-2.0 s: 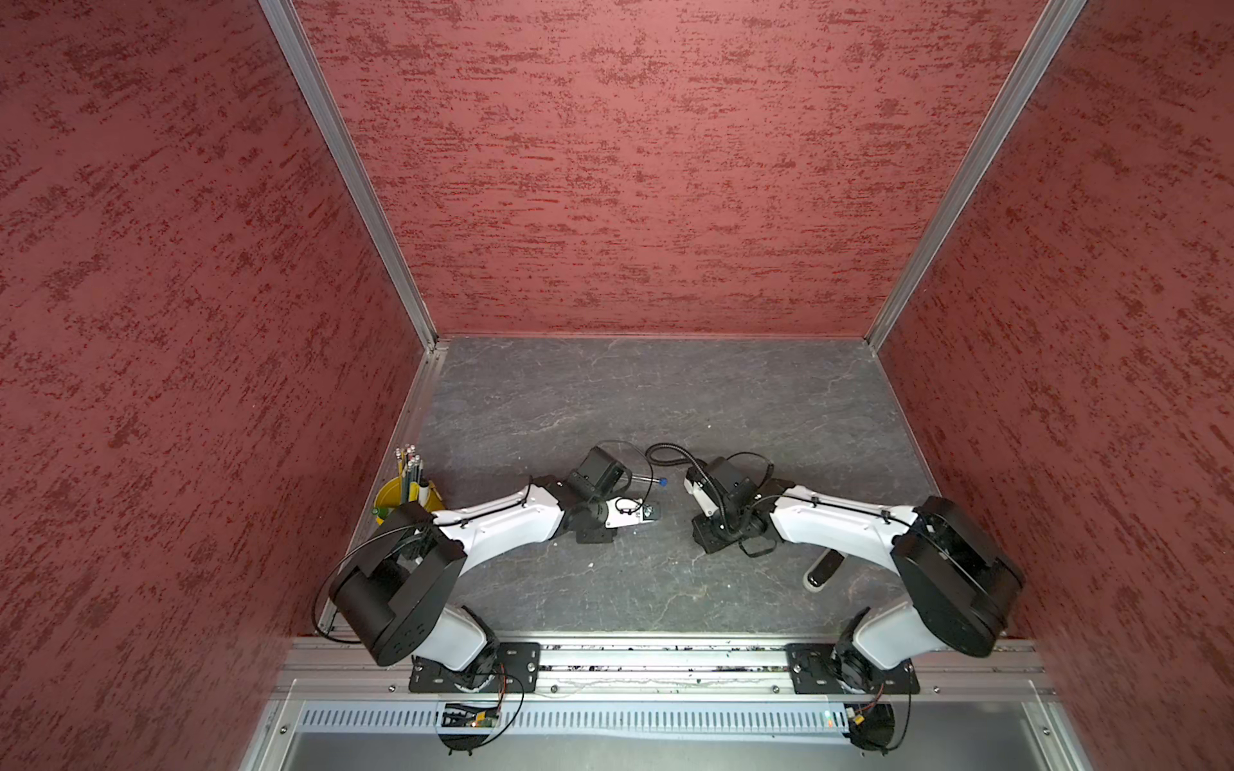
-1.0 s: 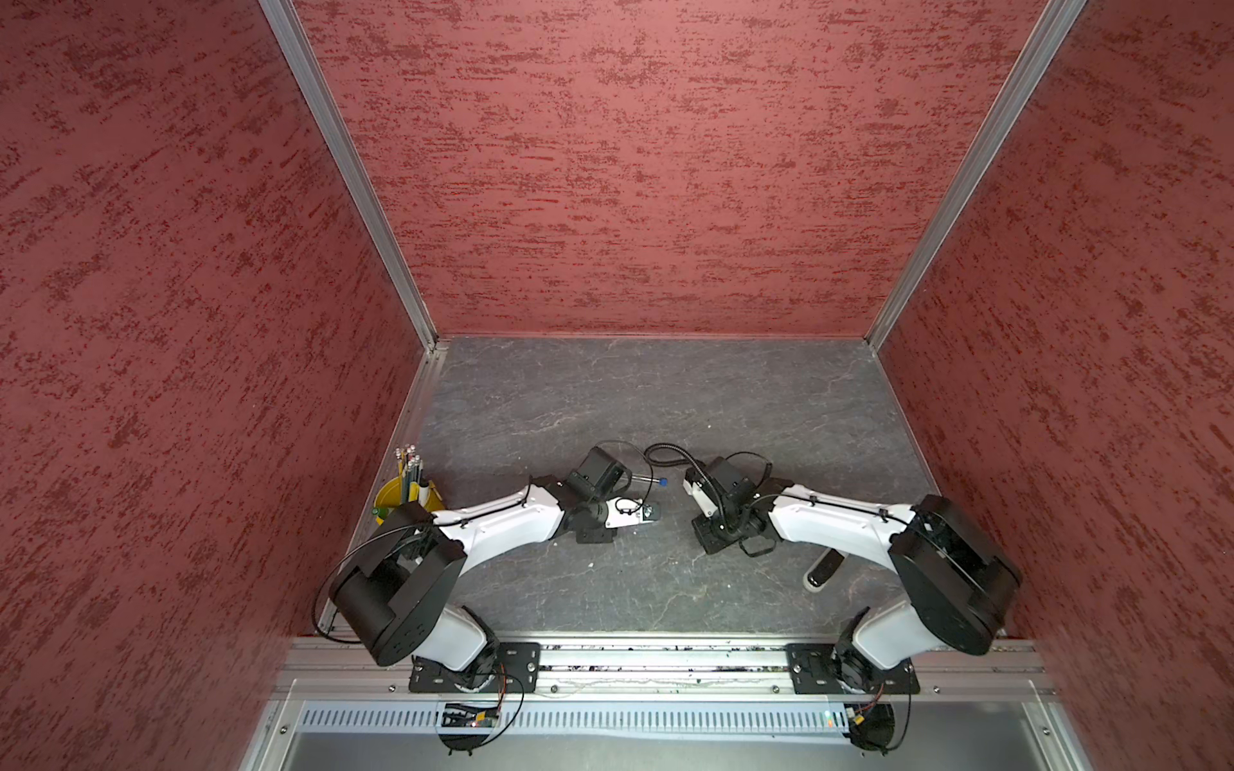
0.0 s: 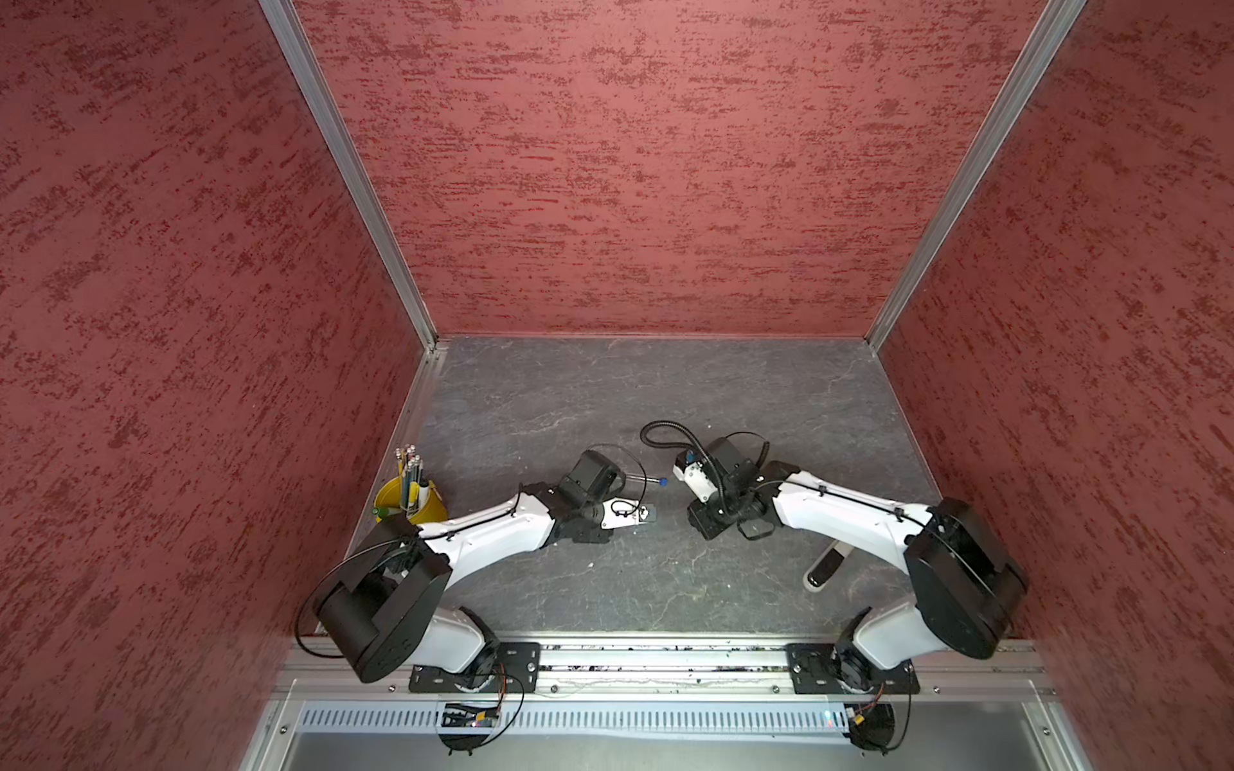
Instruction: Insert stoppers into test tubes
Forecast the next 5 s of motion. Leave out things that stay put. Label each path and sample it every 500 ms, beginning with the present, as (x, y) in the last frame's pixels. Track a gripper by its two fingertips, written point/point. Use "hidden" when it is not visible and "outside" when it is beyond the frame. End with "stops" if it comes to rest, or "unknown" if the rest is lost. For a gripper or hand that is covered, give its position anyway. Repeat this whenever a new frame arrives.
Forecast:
clear test tube: (621, 513) (621, 512) (625, 509) (630, 506) stops
robot's right gripper: (691, 522)/(697, 517) (697, 517)/(703, 513) (697, 518)/(702, 513) (696, 517)/(701, 511) (695, 515)/(699, 509) (700, 517)/(703, 510) (703, 508)/(705, 499) (702, 521)/(706, 509) (708, 523)/(713, 506) (716, 528)/(719, 511) (708, 523)/(710, 504)

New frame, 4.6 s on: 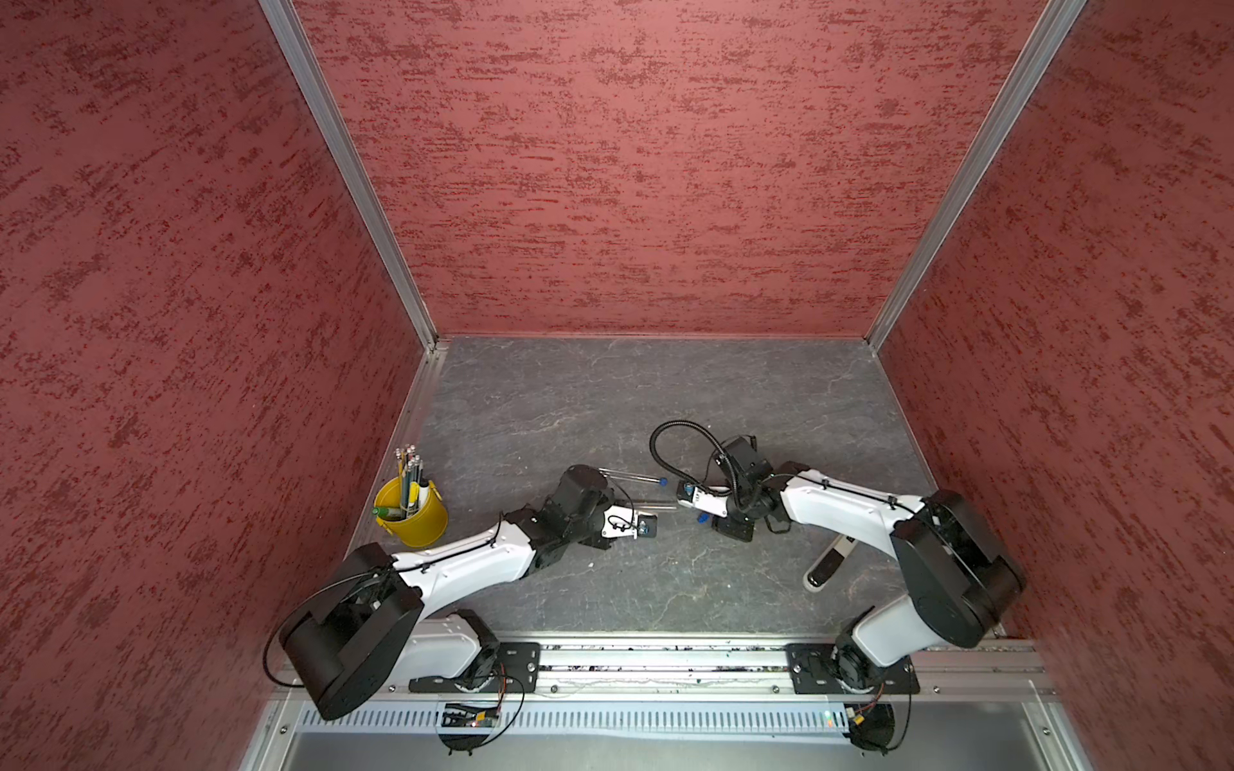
robot's right gripper: (716, 528)/(718, 511) (706, 522)/(708, 504) (700, 520)/(702, 503) (696, 517)/(698, 499) (690, 510)/(694, 490) (686, 503)/(689, 485) (691, 508)/(694, 492) stops

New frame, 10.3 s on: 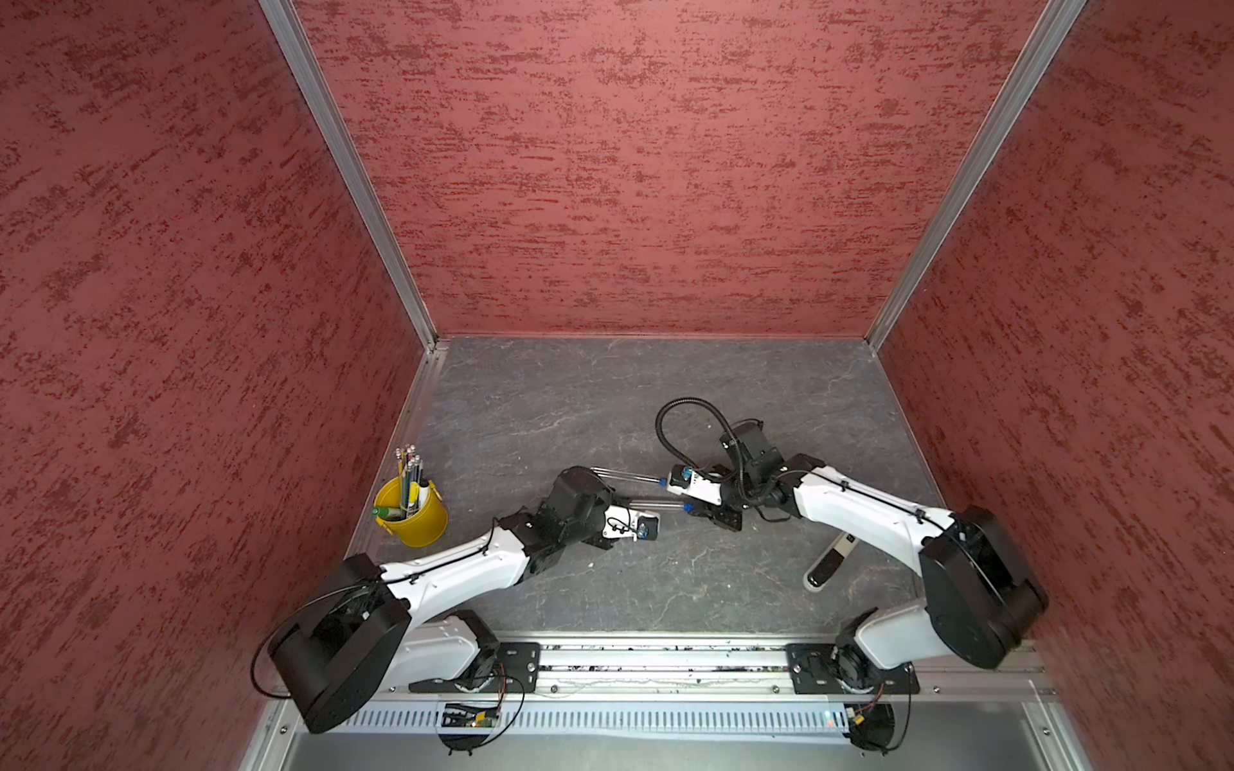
robot's right gripper: (689, 514)/(690, 506) (689, 514)/(689, 507) (690, 513)/(690, 506) (689, 512)/(689, 505) (688, 517)/(688, 497) (689, 516)/(691, 494) (691, 511)/(693, 489) (696, 505)/(699, 483) stops

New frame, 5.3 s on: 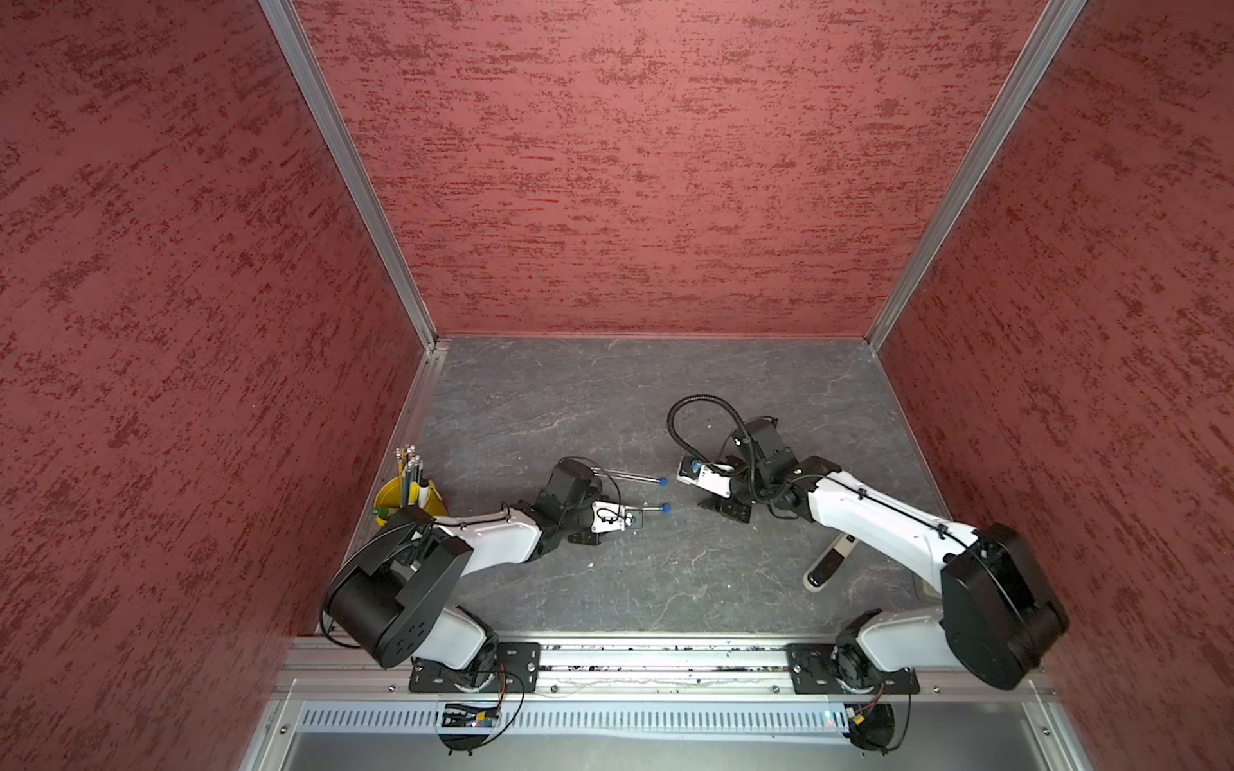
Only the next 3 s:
robot's left gripper: (612, 503)/(612, 516) (612, 497)/(611, 520) (609, 467)/(619, 516) (565, 426)/(601, 460) (488, 430)/(537, 434) (477, 434)/(524, 430) (481, 428)/(527, 426)
robot's right gripper: (701, 505)/(705, 483) (700, 500)/(704, 478) (701, 489)/(716, 457) (728, 444)/(767, 416) (787, 427)/(837, 424) (806, 434)/(856, 441) (809, 431)/(858, 438)

